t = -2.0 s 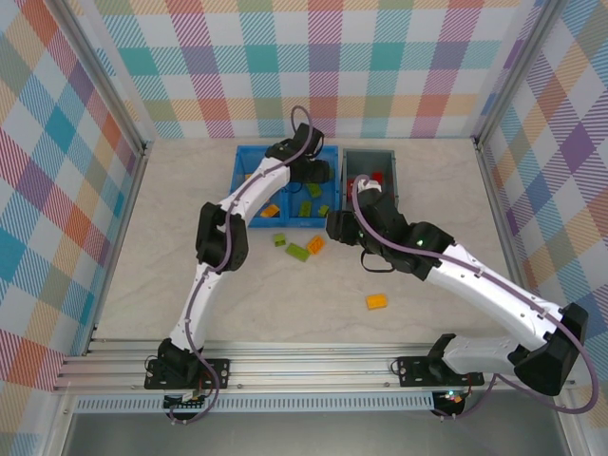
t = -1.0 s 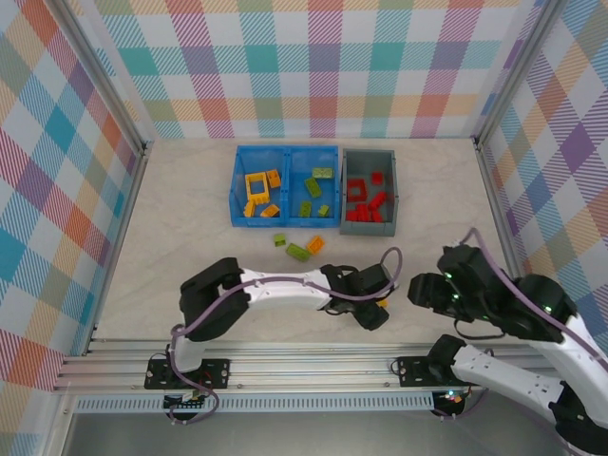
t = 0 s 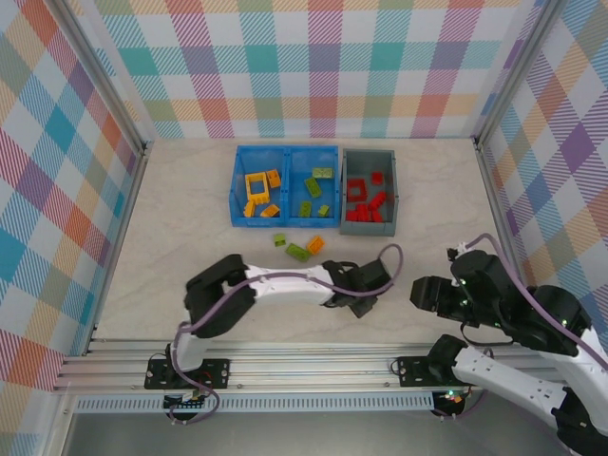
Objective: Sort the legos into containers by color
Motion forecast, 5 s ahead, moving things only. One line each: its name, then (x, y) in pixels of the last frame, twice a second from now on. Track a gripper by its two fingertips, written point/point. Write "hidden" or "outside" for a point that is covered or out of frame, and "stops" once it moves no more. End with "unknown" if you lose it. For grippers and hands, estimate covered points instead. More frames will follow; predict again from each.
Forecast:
yellow-orange rectangular brick: hidden hidden (260, 193) (270, 193) (275, 192) stops
robot's left gripper: (360, 290)/(366, 297) (266, 204)/(275, 203) (258, 185)/(265, 182) (265, 188)/(276, 183) (259, 184)/(273, 178) (243, 220)/(260, 217) (196, 265)/(213, 259) (196, 270)/(213, 265) (198, 270)/(215, 265) (237, 249)/(253, 245) (284, 249)/(303, 251)
robot's right gripper: (412, 290)/(431, 294) (326, 270)/(343, 267) (265, 249)/(282, 243) (266, 241)/(282, 236) (286, 240)/(303, 237) (288, 239)/(308, 238) (269, 244)/(291, 237) (270, 243)/(286, 238) (277, 244)/(287, 241) (301, 196)/(312, 195) (298, 189)/(309, 190)

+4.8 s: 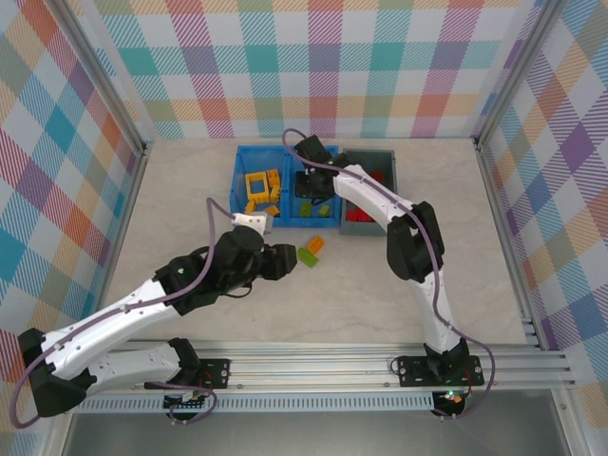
orange brick: (315, 244) (315, 244) (315, 244) hidden hidden hidden hidden hidden (257, 204) stops
robot's left gripper: (275, 250)/(293, 251) (290, 250)/(310, 253) (302, 248)/(323, 256) (308, 242)/(327, 253) (308, 243)/(321, 253) (302, 236)/(312, 241) (249, 201)/(259, 202) (254, 201)/(265, 202) (249, 200)/(266, 201) (225, 202)/(245, 199) (228, 261)/(244, 257)
robot's right gripper: (301, 190)/(310, 191) (296, 191)/(315, 193) (328, 169)/(347, 171) (372, 247)/(395, 249) (366, 257)/(388, 259) (365, 258)/(385, 259) (302, 266)/(321, 258) (293, 260)/(313, 253) (283, 260)/(304, 251) (293, 259)/(315, 248) (293, 261)/(311, 247)

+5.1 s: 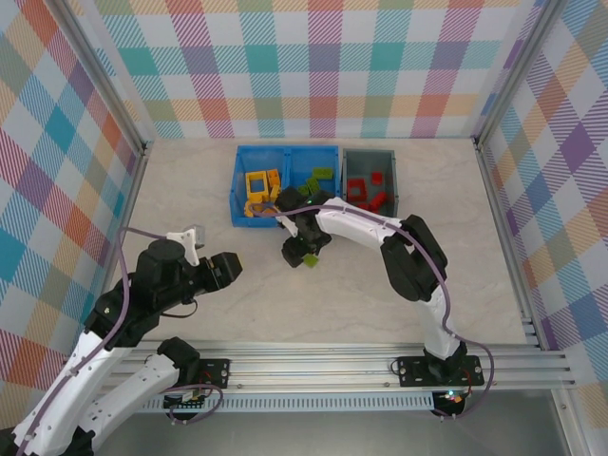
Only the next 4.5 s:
long green brick: (306, 256) (306, 256) (307, 257) hidden hidden (322, 199) stops
robot's left gripper: (226, 265)/(242, 260) (226, 265)/(242, 260) (224, 260)/(239, 255) (237, 234)/(253, 229) (273, 215)/(290, 211) (277, 213)/(294, 210) (251, 224)/(270, 220) (170, 237)/(208, 222) (171, 249)/(206, 242) (183, 232)/(215, 225)
robot's right gripper: (295, 261)/(313, 247) (303, 266)/(315, 255) (305, 264)/(312, 257) (300, 201)/(311, 196) (315, 189)/(326, 186) (309, 187)/(327, 183) (316, 154)/(336, 153) (408, 220)/(450, 226) (423, 250)/(458, 256) (402, 226)/(435, 227)

